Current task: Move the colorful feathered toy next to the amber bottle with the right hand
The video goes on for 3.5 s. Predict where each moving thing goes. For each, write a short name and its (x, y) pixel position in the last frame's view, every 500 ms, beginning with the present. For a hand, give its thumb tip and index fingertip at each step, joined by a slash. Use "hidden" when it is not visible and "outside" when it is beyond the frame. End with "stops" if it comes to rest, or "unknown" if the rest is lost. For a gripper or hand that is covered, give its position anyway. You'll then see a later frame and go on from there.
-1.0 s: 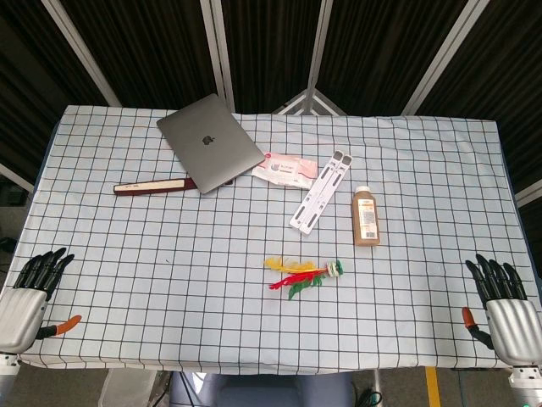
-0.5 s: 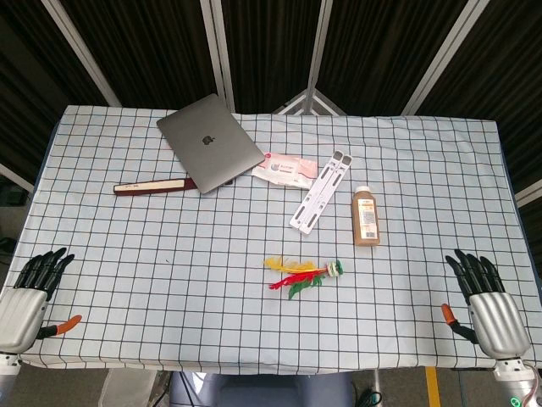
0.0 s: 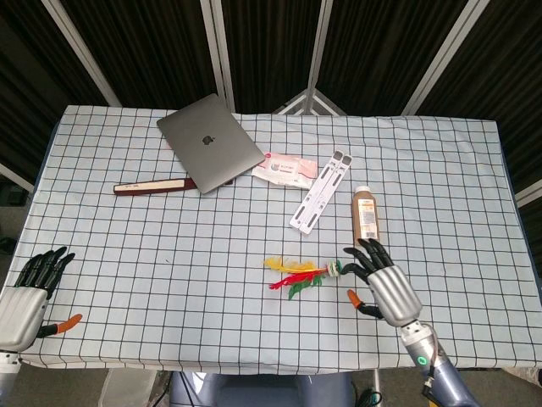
colorful feathered shuttlecock toy: (306, 276) (306, 276) (306, 276) (306, 275) (308, 273) (331, 260) (356, 251) (357, 250)
right robot hand: (349, 291)/(340, 273) (292, 300)/(286, 287) (282, 292)/(279, 282) (278, 290)/(276, 283) (282, 283)/(282, 281) (326, 259)/(323, 251) (376, 246)/(374, 218) (390, 249)/(392, 203)

